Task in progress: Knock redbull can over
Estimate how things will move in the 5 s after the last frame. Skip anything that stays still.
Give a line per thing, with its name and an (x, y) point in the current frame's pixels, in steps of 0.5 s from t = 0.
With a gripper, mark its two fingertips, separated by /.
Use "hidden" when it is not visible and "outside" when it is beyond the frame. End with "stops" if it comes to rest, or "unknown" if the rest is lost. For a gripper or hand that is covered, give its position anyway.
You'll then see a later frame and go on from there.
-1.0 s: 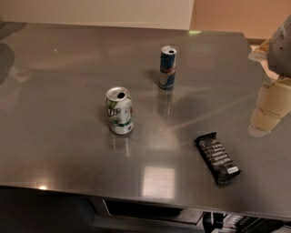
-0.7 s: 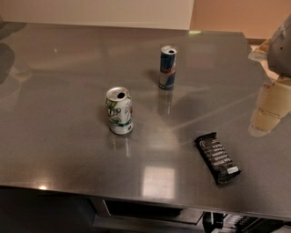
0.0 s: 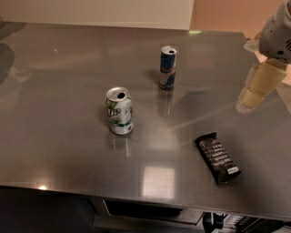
blue and silver Red Bull can: (168, 68) (168, 68) (168, 68) (168, 68) (168, 68) (168, 68) (169, 68) (170, 67) (178, 65) (190, 74) (197, 86)
robot gripper with beige fingers: (241, 110)/(246, 46) (222, 90)/(232, 37) (201, 77)/(215, 32) (182, 77)/(198, 36) (169, 77)/(186, 40) (164, 75)/(180, 42) (164, 70)/(175, 47) (166, 65)/(171, 52) (172, 61)/(175, 52) (183, 72)/(183, 62) (190, 86)/(189, 75)

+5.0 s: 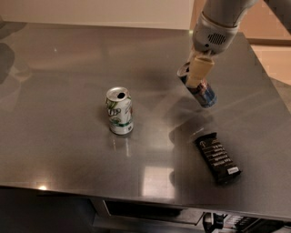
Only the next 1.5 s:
blue and silver Red Bull can: (197, 86) (198, 96) (197, 106) (196, 113)
robot gripper with beige fingers: (190, 86)/(189, 75) (192, 98)/(191, 87) (192, 110)/(190, 96) (192, 119)/(190, 103)

